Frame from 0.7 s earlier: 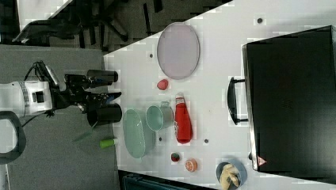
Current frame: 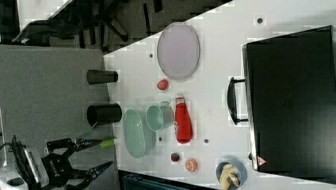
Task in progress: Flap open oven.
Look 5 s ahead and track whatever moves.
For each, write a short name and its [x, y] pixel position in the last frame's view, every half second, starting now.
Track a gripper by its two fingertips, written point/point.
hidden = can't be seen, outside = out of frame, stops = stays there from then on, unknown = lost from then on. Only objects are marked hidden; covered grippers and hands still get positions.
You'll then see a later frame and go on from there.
oven door with black handle: [245, 104] [245, 104] [245, 104] [245, 104] [245, 104] [245, 104] [242, 103] [239, 101] [235, 99] stops
black two-finger gripper: [102, 141]/[113, 162] [124, 140]/[128, 149] [157, 123]/[160, 127] [186, 115]/[189, 119] [213, 112]/[214, 115] [240, 109]/[239, 112] [241, 107]/[239, 109] [232, 104]/[231, 106] [224, 101]/[222, 103] [219, 100]/[217, 102] [216, 99]/[214, 101]

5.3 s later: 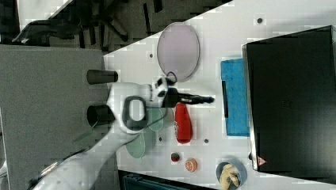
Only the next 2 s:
black two-finger gripper: [214, 99]/[213, 101] [159, 90]/[160, 93] [143, 95]/[142, 99] [126, 101]/[123, 106] [118, 103]/[114, 109]

